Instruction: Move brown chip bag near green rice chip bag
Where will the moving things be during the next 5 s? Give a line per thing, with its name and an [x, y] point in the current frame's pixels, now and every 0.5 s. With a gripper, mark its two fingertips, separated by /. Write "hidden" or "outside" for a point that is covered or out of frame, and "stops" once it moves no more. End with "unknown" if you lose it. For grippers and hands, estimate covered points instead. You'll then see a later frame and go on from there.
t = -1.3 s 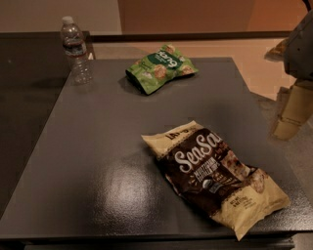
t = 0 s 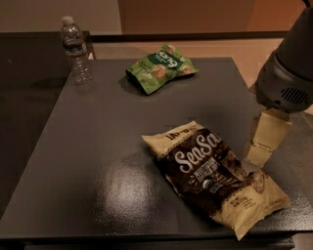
brown chip bag: [214, 177] [214, 177] [214, 177] [214, 177] [213, 179] [213, 178] [216, 168] [219, 159] [223, 135] [221, 103] [216, 77]
robot gripper: [249, 167]/[250, 92] [233, 181]/[239, 110] [214, 191]/[225, 122] [202, 190]/[216, 123] [196, 181]/[209, 134] [196, 167]/[205, 143] [200, 153]/[207, 137] [205, 139]/[209, 131] [209, 114]/[212, 109] [210, 83]/[212, 79] [208, 58]/[210, 54]

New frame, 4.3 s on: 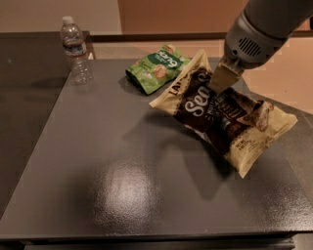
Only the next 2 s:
brown chip bag: [223, 112] [218, 86] [212, 70] [205, 68] [197, 82]
robot gripper: [210, 92]/[213, 87] [209, 66]/[211, 62] [206, 52]/[208, 48] [200, 48]/[204, 41] [192, 54]/[200, 39]

